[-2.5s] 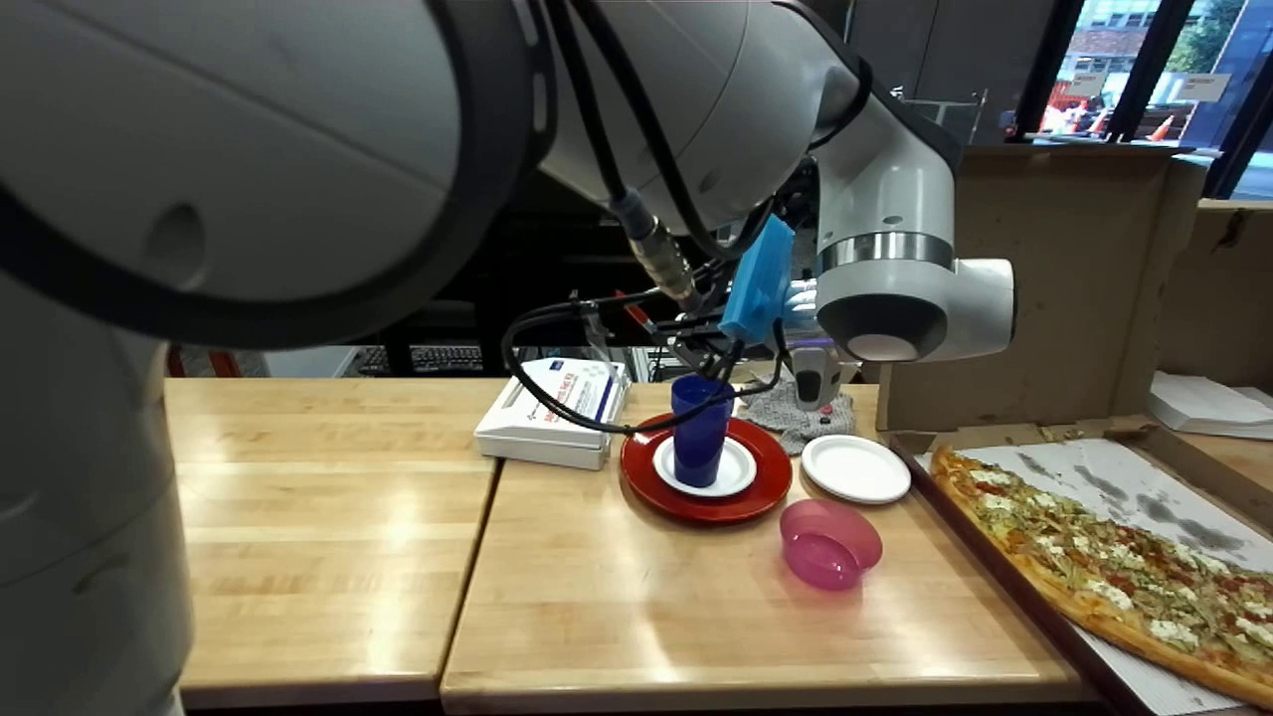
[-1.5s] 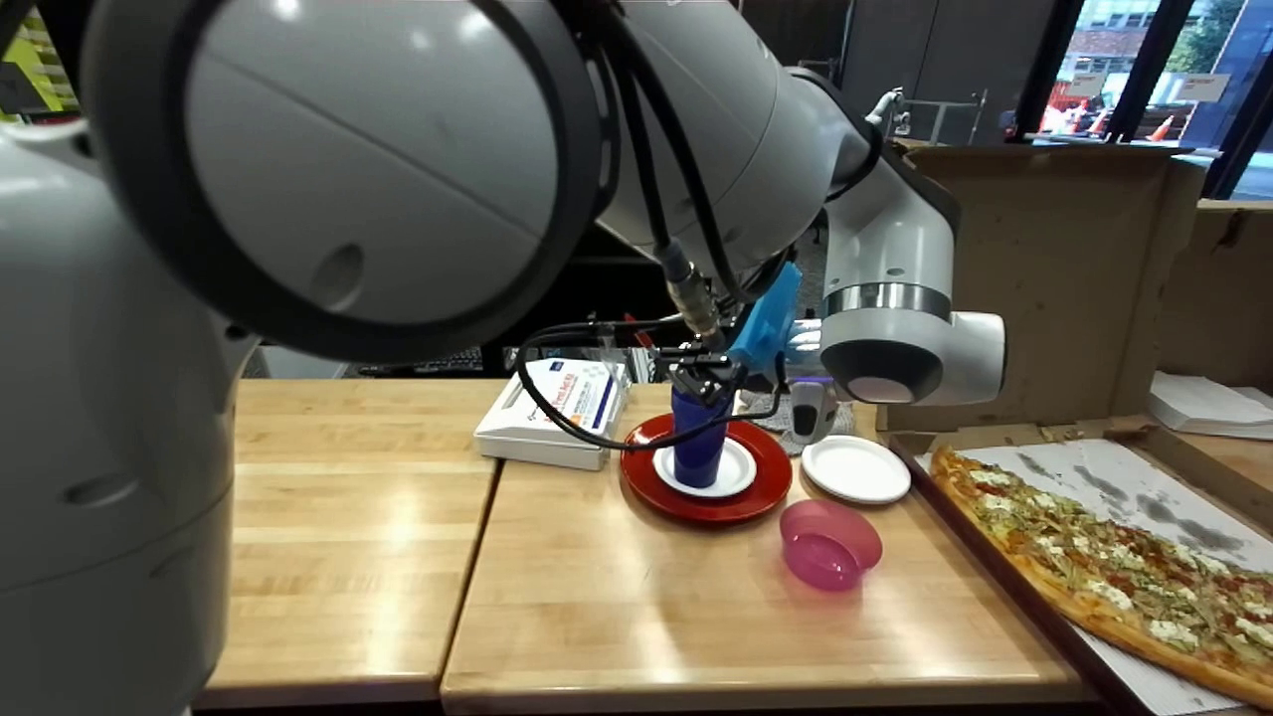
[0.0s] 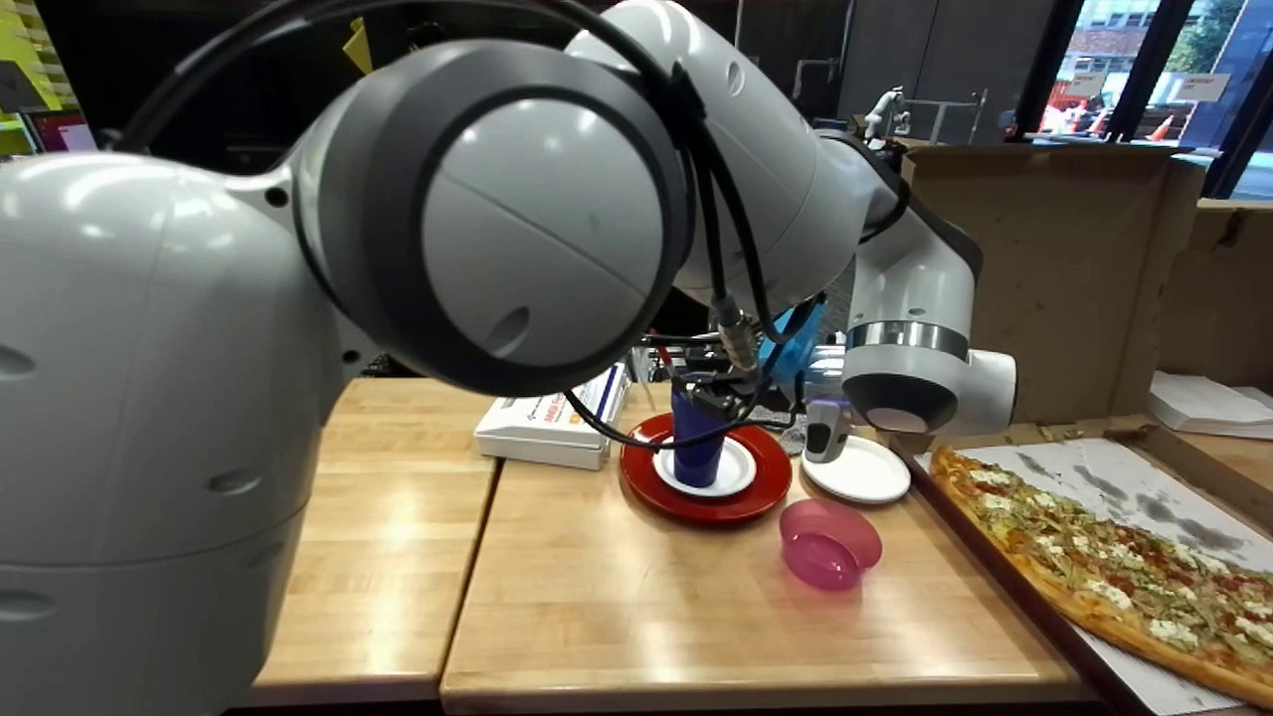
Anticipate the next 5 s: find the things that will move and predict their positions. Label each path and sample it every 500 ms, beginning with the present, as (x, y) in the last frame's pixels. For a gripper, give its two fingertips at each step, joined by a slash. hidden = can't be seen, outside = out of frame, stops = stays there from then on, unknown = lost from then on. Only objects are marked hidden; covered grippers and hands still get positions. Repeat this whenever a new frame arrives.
gripper: (670, 384)/(683, 365) (674, 392)/(699, 353) (677, 387)/(703, 344) (682, 385)/(708, 343) (689, 381)/(714, 337) (689, 382)/(709, 331) (689, 395)/(702, 337) (683, 407)/(689, 346) (661, 422)/(661, 359) (650, 430)/(647, 369) (651, 441)/(644, 382)

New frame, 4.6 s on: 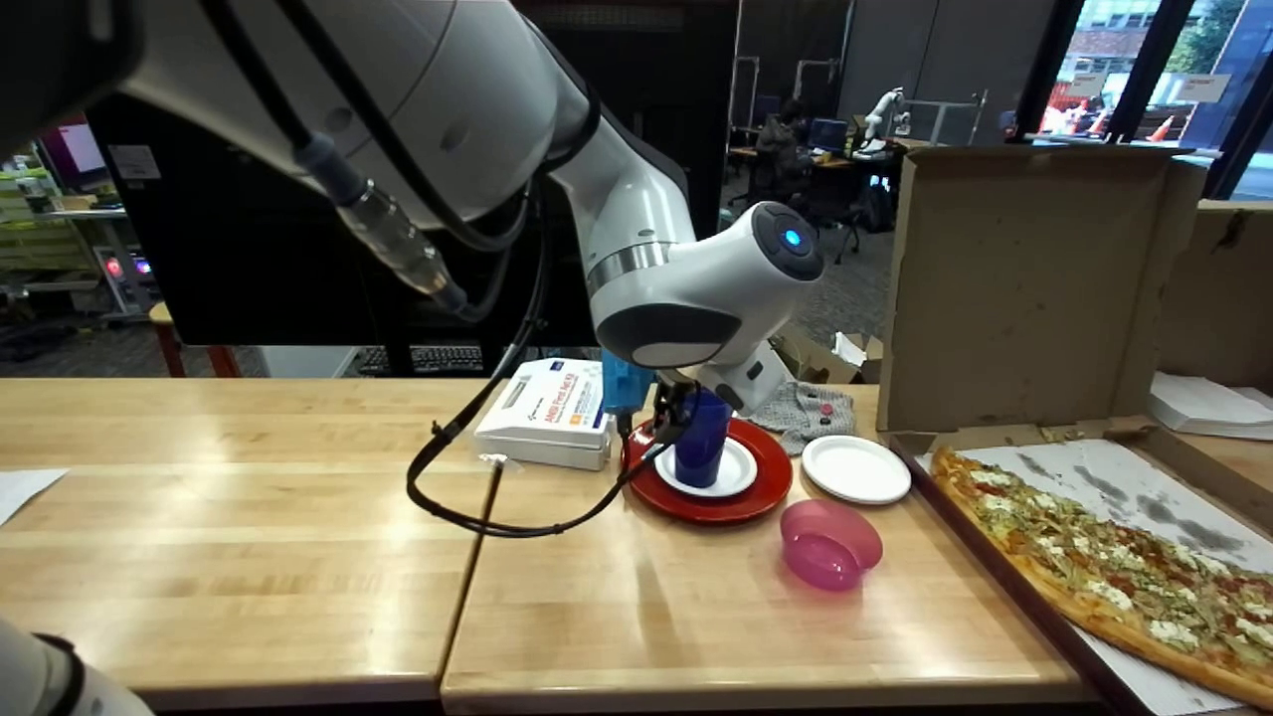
gripper: (650, 430)/(647, 370) (651, 446)/(642, 388) (648, 458)/(633, 402) (645, 460)/(622, 408) (660, 476)/(626, 430) (663, 482)/(626, 439) (663, 484)/(626, 440) (675, 489)/(629, 452) (660, 476)/(611, 446) (655, 454)/(604, 431) (660, 450)/(608, 432)

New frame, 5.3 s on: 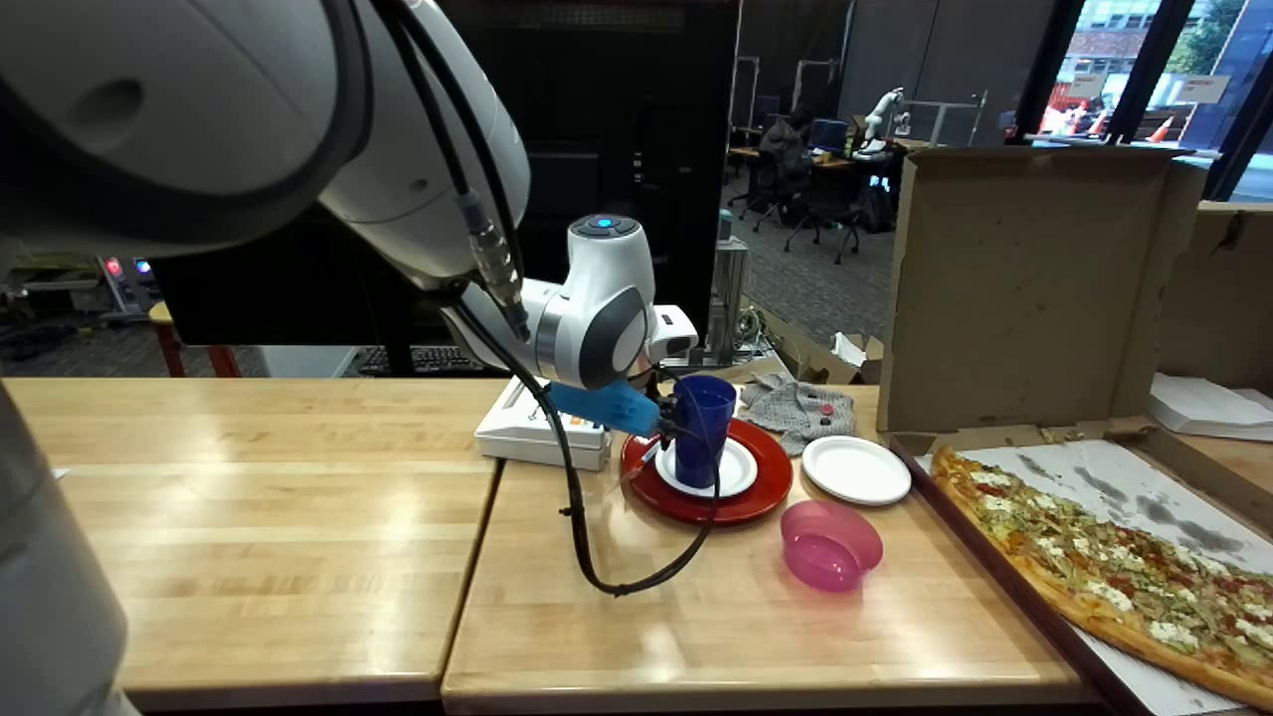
gripper: (664, 446)/(611, 429) (666, 448)/(613, 433) (665, 454)/(613, 439) (665, 453)/(615, 439) (664, 456)/(615, 441) (661, 462)/(613, 444) (656, 470)/(609, 451) stops

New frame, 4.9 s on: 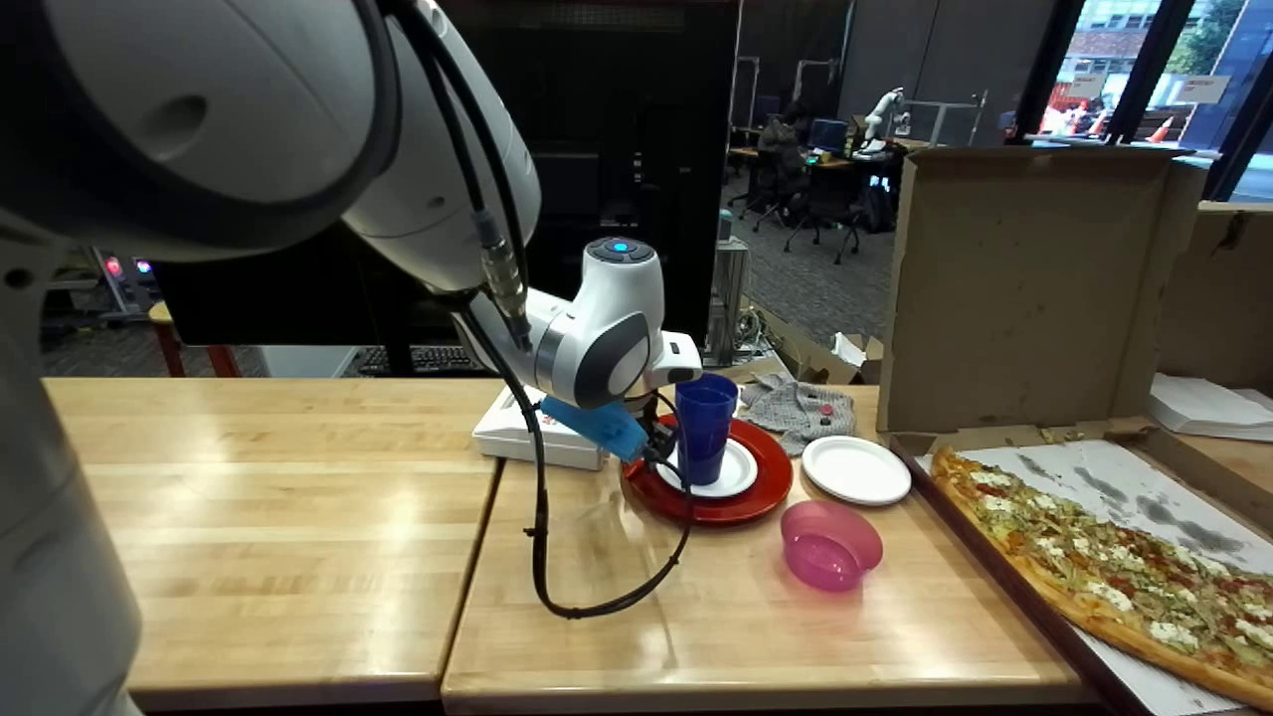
marker with red cap: (650, 450) (650, 450) (650, 450) (650, 449) (650, 444) (652, 431) (654, 413) (650, 401) (638, 395) (624, 387) (625, 374)
gripper: (649, 468)/(617, 450) (649, 469)/(617, 450) (648, 472)/(615, 453) (639, 473)/(622, 463) (634, 470)/(627, 466) (635, 464)/(627, 460) (641, 443)/(633, 439) (645, 417)/(637, 413) (647, 411)/(638, 407) (618, 411)/(609, 408) (616, 400)/(607, 396)

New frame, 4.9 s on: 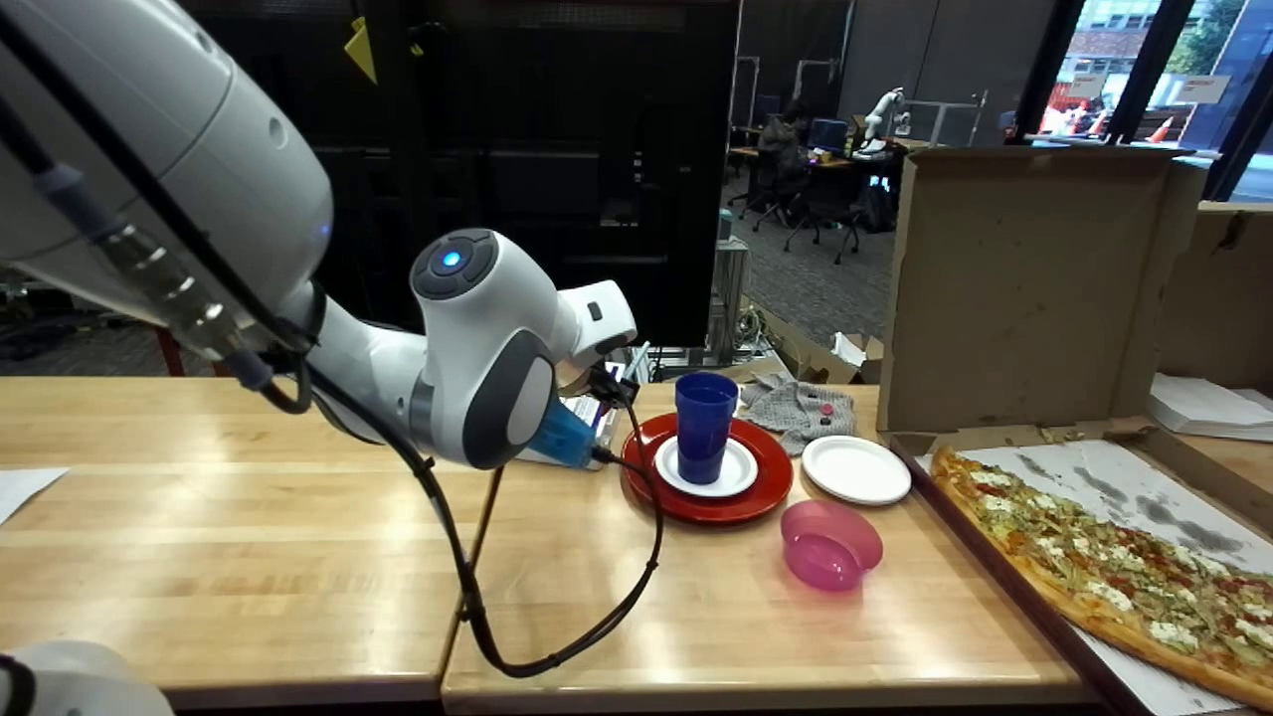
marker with red cap: (623, 376) (638, 358) (658, 344) (661, 338) (638, 338) (621, 341) (620, 342) (626, 342) (632, 341) (637, 340) (645, 340)
gripper: (617, 402)/(608, 399) (612, 380)/(603, 376) (650, 368)/(641, 363) (648, 361)/(640, 356) (627, 357)/(618, 353) (602, 358)/(593, 354) (605, 361)/(595, 356) (612, 361)/(602, 357) (620, 354)/(610, 350) (623, 351)/(613, 348) (632, 354)/(621, 353)

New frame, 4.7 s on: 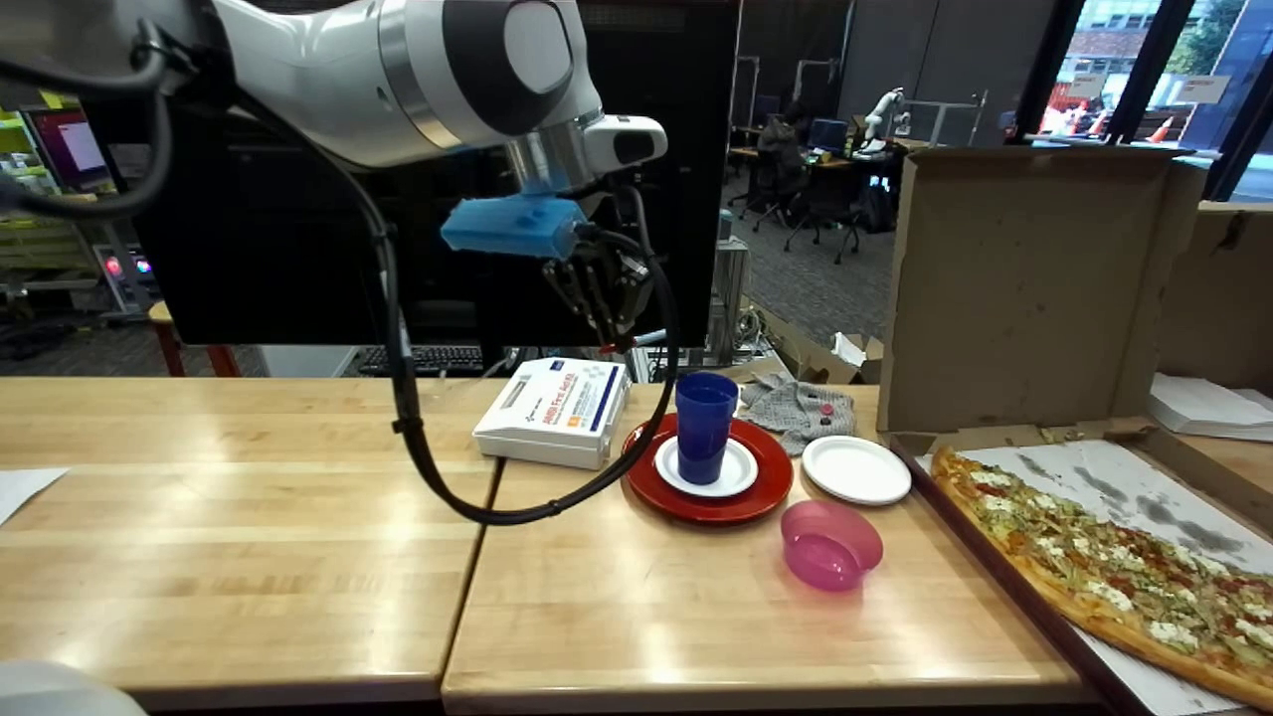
marker with red cap: (639, 340) (650, 340) (661, 349) (679, 358) (696, 362) (694, 368) stops
gripper: (626, 351)/(616, 349) (639, 349)/(629, 348) (651, 353)/(640, 354) (670, 362)/(660, 363) (693, 364)/(682, 365) (691, 366)/(679, 368) (691, 373)/(680, 377) (696, 376)/(686, 380) (697, 361)/(686, 366) stops

